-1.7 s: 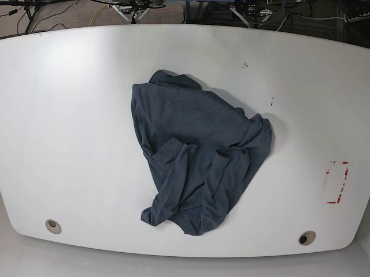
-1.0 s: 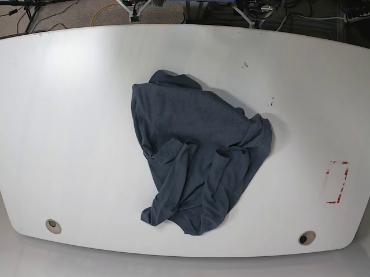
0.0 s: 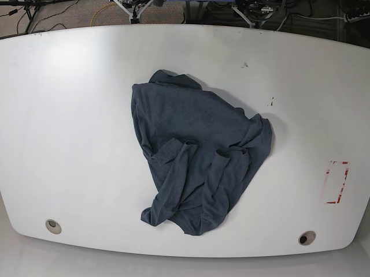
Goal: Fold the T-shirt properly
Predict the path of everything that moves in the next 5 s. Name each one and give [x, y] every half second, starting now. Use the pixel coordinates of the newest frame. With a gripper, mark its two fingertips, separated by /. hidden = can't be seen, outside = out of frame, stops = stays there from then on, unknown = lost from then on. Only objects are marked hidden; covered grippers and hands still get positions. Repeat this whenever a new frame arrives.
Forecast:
robot's left gripper: [255, 17]/[242, 16] [257, 12]/[243, 10] [262, 18]/[248, 17] [265, 11]/[251, 10] outside outside [298, 1]/outside [306, 7]/[289, 5] [318, 18]/[301, 17] [316, 29]/[296, 27] [318, 28]/[299, 27]
robot's right gripper: [141, 2]/[135, 2] [137, 3]/[131, 3] outside [140, 1]/[133, 1] outside outside outside [100, 1]/[92, 2] [97, 3]/[89, 3] [94, 5]/[85, 6] [92, 4]/[83, 5]

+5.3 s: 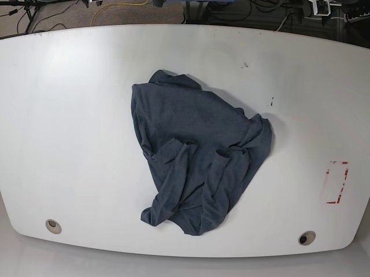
robot's left gripper: [323, 27]/[303, 26] [326, 39]/[304, 38] [334, 56]/[313, 56] [331, 76]/[309, 78] [326, 80]/[304, 82] [327, 81]/[306, 83] [329, 93]/[308, 95] [320, 102]/[297, 103] [317, 109]/[293, 109] [315, 115]/[291, 116] [315, 118]/[293, 120]
robot's right gripper: [95, 4]/[86, 6] [100, 23]/[91, 24] [99, 45]/[90, 46] [112, 62]/[94, 63] [124, 71]/[106, 74] [123, 83]/[104, 86] [129, 104]/[107, 108] [132, 108]/[110, 109] [127, 121]/[105, 124] [144, 113]/[124, 117] [144, 109]/[125, 111]

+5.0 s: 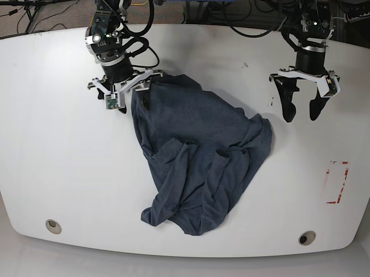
robot's left gripper: [315, 118]/[293, 120] [319, 118]/[298, 121] [320, 117]/[298, 119] [319, 116]/[298, 119] [320, 116]/[299, 118] [320, 116]/[299, 118] [320, 117]/[299, 119] [320, 119]/[299, 121] [320, 120]/[298, 122] [316, 125]/[294, 128] [307, 122]/[286, 124]
robot's right gripper: [144, 109]/[125, 111] [145, 122]/[125, 125] [138, 130]/[119, 135] [154, 126]/[136, 132] [164, 121]/[146, 127] [164, 120]/[146, 126] [160, 117]/[152, 120] [157, 119]/[156, 119] [147, 139]/[146, 140] [156, 128]/[155, 129] [147, 147]/[145, 148]

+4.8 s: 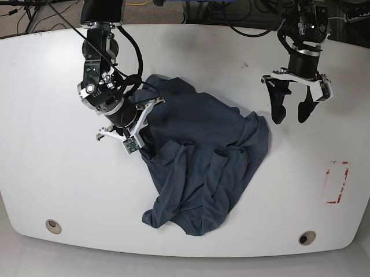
dark blue T-shirt: [194, 149] [194, 149] [194, 149] [194, 149] [194, 149] [194, 149] [194, 149] [194, 149] [198, 149] [207, 140] [218, 128]
robot's left gripper: [303, 122]/[282, 123] [306, 122]/[285, 124] [304, 134]/[282, 135] [303, 128]/[281, 129] [308, 123]/[286, 124] [307, 122]/[285, 123] [305, 125]/[283, 126] [272, 121]/[250, 119] [242, 111]/[220, 107] [279, 119]/[257, 118] [286, 121]/[265, 121]
robot's right gripper: [151, 140]/[149, 141] [142, 154]/[139, 155] [147, 149]/[145, 150] [147, 148]/[146, 149] [151, 156]/[140, 160] [156, 164]/[142, 170] [149, 165]/[132, 170] [154, 172]/[136, 178] [163, 166]/[145, 174] [201, 133]/[186, 147] [177, 126]/[160, 140]

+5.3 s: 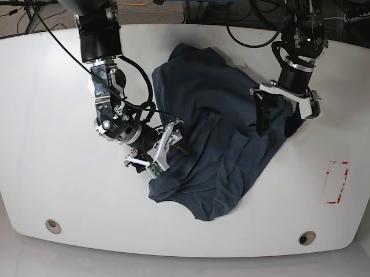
robot's left gripper: [287, 136]/[264, 135] [290, 128]/[267, 128] [282, 113]/[260, 114] [286, 119]/[264, 119] [286, 111]/[265, 112] [286, 113]/[265, 114] [289, 115]/[267, 115] [295, 120]/[273, 119] stops
robot's right gripper: [186, 154]/[166, 167] [205, 131]/[191, 145] [197, 128]/[188, 136] [207, 128]/[199, 136] [202, 117]/[195, 125] [197, 128]/[189, 136] [189, 146]/[176, 158] [175, 165]/[153, 176] [166, 186]/[144, 189] [166, 193]/[146, 193] [168, 185]/[148, 184]

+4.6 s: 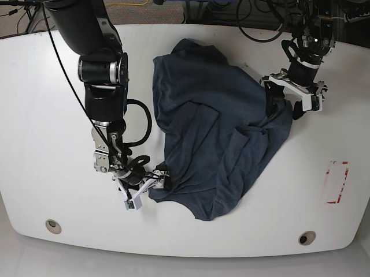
dark blue T-shirt: [217, 126] [217, 126] [217, 126] [217, 126] [217, 126] [219, 125] [219, 124] [220, 121] [230, 154] [243, 200] [240, 218]
robot's left gripper: [295, 120]/[273, 119] [295, 120]/[273, 119] [317, 123]/[295, 124] [317, 129]/[291, 132] [307, 126]/[282, 130] [294, 114]/[280, 117] [288, 118]/[287, 119] [292, 131]/[291, 131] [319, 162]/[318, 162] [335, 219]/[334, 219] outside/[369, 267]
robot's right gripper: [167, 192]/[147, 192] [167, 185]/[149, 184] [161, 187]/[161, 187] [166, 189]/[166, 189] [170, 187]/[169, 187] [166, 186]/[166, 186] [156, 180]/[155, 180] [139, 178]/[138, 178] [121, 209]/[120, 210] [107, 256]/[106, 256] outside

